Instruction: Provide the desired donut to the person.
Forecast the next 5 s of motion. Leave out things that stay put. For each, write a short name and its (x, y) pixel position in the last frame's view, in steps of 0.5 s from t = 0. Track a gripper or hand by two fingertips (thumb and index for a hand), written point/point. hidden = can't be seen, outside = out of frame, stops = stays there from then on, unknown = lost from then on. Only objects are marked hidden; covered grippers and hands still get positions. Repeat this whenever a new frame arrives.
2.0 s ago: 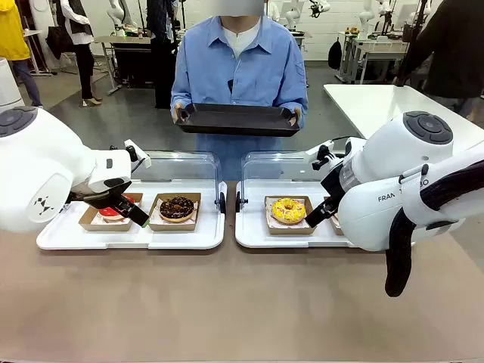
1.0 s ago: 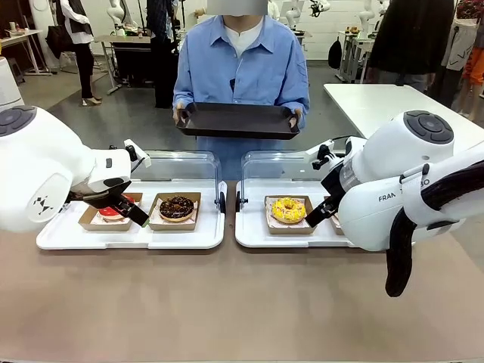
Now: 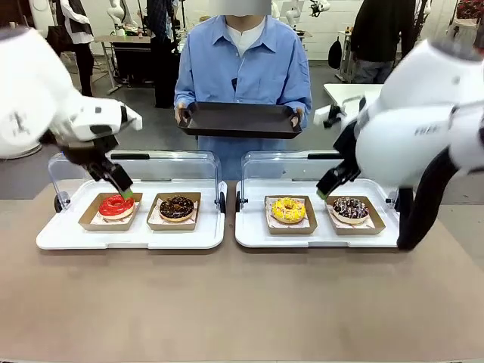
black serving tray: (240, 120) (240, 120) (240, 120) (240, 120) (240, 120) (239, 121) (238, 119) (237, 117) (241, 116) (240, 111) (238, 109)
hand on the left: (185, 107)/(181, 122) (185, 107)/(181, 122) (185, 107)/(181, 123) (185, 107)/(181, 123) (185, 108)/(181, 123) (184, 108)/(180, 123) (183, 107)/(179, 122) (181, 106)/(178, 121) (172, 92)/(166, 118) (175, 105)/(172, 131) (175, 114)/(172, 140)
hand on the right: (299, 110)/(293, 126) (299, 109)/(294, 126) (299, 109)/(294, 125) (299, 108)/(293, 125) (298, 108)/(293, 125) (296, 108)/(292, 125) (293, 107)/(292, 123) (290, 106)/(292, 122) (291, 105)/(293, 121) (290, 100)/(293, 116) (288, 98)/(290, 114)
robot's left gripper: (127, 194)/(102, 178) (124, 145)/(96, 128) (125, 148)/(97, 130) (120, 133)/(103, 125) (28, 122)/(54, 118) outside/(26, 125) outside/(15, 117) outside/(4, 114) stops
robot's right gripper: (348, 178)/(321, 194) (359, 134)/(330, 151) (358, 133)/(329, 150) (359, 136)/(341, 147) (387, 139)/(390, 142) (410, 132)/(420, 138) (420, 131)/(437, 141) stops

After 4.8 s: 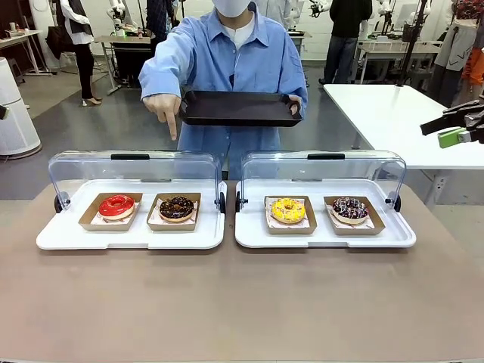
black serving tray: (240, 109) (233, 109) (227, 109) (226, 111) (230, 112) (233, 113) stops
hand on the left: (177, 113)/(174, 139) (172, 116)/(170, 142) (168, 118)/(166, 144) (166, 117)/(165, 143) (170, 116)/(168, 143) (172, 115)/(169, 142) stops
hand on the right: (290, 98)/(293, 113) (283, 99)/(286, 115) (277, 100)/(280, 116) (276, 98)/(279, 115) (281, 99)/(283, 116) (284, 100)/(287, 117) stops
robot's left gripper: outside/(5, 115) outside/(5, 115) outside/(4, 115) outside/(6, 115) (53, 151)/(73, 134) (109, 189)/(126, 171) (125, 204)/(141, 183) (125, 204)/(141, 183) (126, 206)/(141, 185) (140, 221)/(151, 198) (141, 231)/(151, 209)

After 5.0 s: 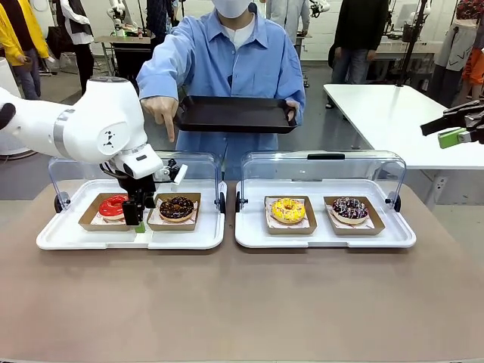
chocolate sprinkle donut in cardboard box: (175, 211) (175, 211) (175, 211) (176, 211) (177, 210) (177, 209) (175, 206) (172, 200) (172, 176) (175, 140) (177, 118)
black serving tray: (236, 114) (236, 114) (236, 115) (236, 115) (236, 115) (236, 115) (235, 115) (236, 117) (234, 118) (232, 117) (228, 121)
hand on the left: (175, 115)/(172, 141) (175, 116)/(172, 142) (174, 117)/(171, 143) (174, 118)/(172, 144) (174, 118)/(172, 144) (172, 118)/(169, 144) (172, 115)/(169, 139) (174, 107)/(172, 126) (179, 104)/(175, 119) (178, 103)/(168, 117) (170, 106)/(160, 122)
robot's left gripper: (141, 231)/(151, 209) (144, 234)/(154, 211) (149, 235)/(158, 213) (151, 238)/(160, 216) (156, 231)/(158, 227) (156, 230)/(159, 222) (158, 223)/(158, 223) (150, 216)/(150, 216) (145, 179)/(145, 179) (148, 122)/(148, 122) (149, 122)/(149, 121)

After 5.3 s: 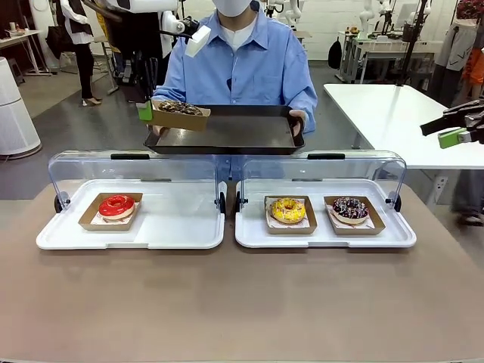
chocolate sprinkle donut in cardboard box: (177, 115) (177, 115) (176, 113) (169, 100) (168, 100) (172, 111) (174, 121) (177, 127) (177, 130) (175, 131) (174, 131)
black serving tray: (225, 129) (224, 134) (223, 136) (222, 137) (222, 136) (222, 135) (220, 135) (218, 135) stops
hand on the left: (162, 111)/(157, 133) (160, 117)/(155, 136) (160, 120)/(154, 139) (156, 117)/(152, 138) (155, 116)/(152, 137) (154, 117)/(151, 138) (153, 117)/(150, 138) (152, 117)/(149, 137) (151, 117)/(148, 137) stops
hand on the right: (290, 113)/(295, 135) (289, 117)/(295, 139) (288, 119)/(295, 141) (286, 119)/(294, 141) (286, 118)/(294, 139) (285, 117)/(293, 139) (284, 117)/(291, 139) (283, 117)/(290, 138) (281, 117)/(289, 138) stops
robot's left gripper: (148, 118)/(148, 118) (148, 118)/(148, 118) (148, 118)/(148, 118) (139, 99)/(139, 99) (148, 103)/(148, 103) (149, 115)/(150, 115) (153, 125)/(153, 125) (154, 133)/(160, 126) (152, 134)/(159, 126) (149, 133)/(160, 122) (147, 133)/(160, 121)

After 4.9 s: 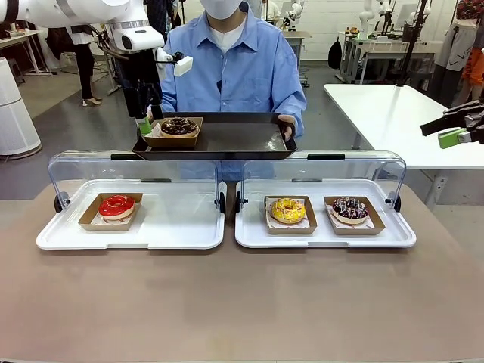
chocolate sprinkle donut in cardboard box: (174, 132) (173, 131) (173, 130) (178, 123) (186, 122) (194, 120) (201, 119) stops
black serving tray: (215, 136) (214, 135) (214, 135) (217, 127) (223, 125) (229, 124) (234, 123) stops
hand on the left: (150, 116)/(145, 136) (148, 116)/(143, 135) (148, 116)/(143, 135) (156, 111)/(148, 127) (166, 111)/(159, 126) (176, 111)/(169, 124) (184, 110)/(177, 123) stops
hand on the right: (279, 117)/(287, 138) (277, 117)/(285, 138) (276, 116)/(284, 137) (278, 110)/(286, 129) (281, 110)/(287, 128) (284, 110)/(289, 127) (286, 109)/(290, 126) stops
robot's left gripper: (147, 133)/(160, 121) (125, 124)/(144, 110) (71, 149)/(96, 127) (50, 170)/(74, 147) (53, 174)/(76, 151) (52, 174)/(75, 151) (52, 165)/(67, 142) (37, 141)/(50, 114) outside/(14, 147) outside outside

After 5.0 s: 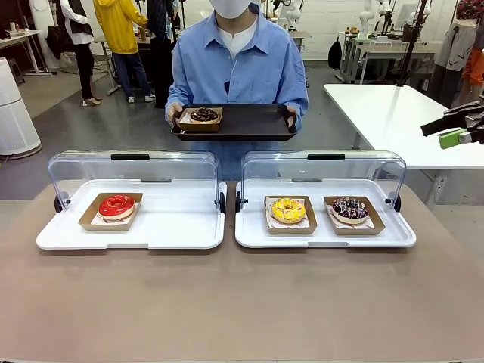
chocolate sprinkle donut in cardboard box: (200, 119) (199, 116) (197, 116) (195, 117) (193, 118) (189, 118) (188, 119) (192, 119) (194, 118) stops
black serving tray: (234, 122) (233, 119) (231, 119) (230, 120) (228, 121) (224, 121) (223, 122) (227, 122) (228, 122) stops
hand on the left: (181, 109)/(174, 123) (133, 103)/(132, 119) (114, 115)/(110, 135) (103, 127)/(96, 152) (98, 125)/(92, 151) (96, 124)/(90, 150) (97, 121)/(92, 149) (99, 120)/(95, 147) (101, 120)/(97, 146) stops
hand on the right: (287, 107)/(290, 125) (286, 106)/(288, 124) (285, 105)/(287, 123) (283, 105)/(286, 122) (282, 106)/(284, 124) (279, 107)/(281, 125) (278, 107)/(280, 125) (281, 107)/(283, 124) (284, 107)/(286, 125) stops
robot's left gripper: outside outside outside outside outside outside outside/(1, 166) (7, 199)/(32, 171) (39, 223)/(65, 194) (60, 231)/(81, 204) (64, 232)/(83, 204)

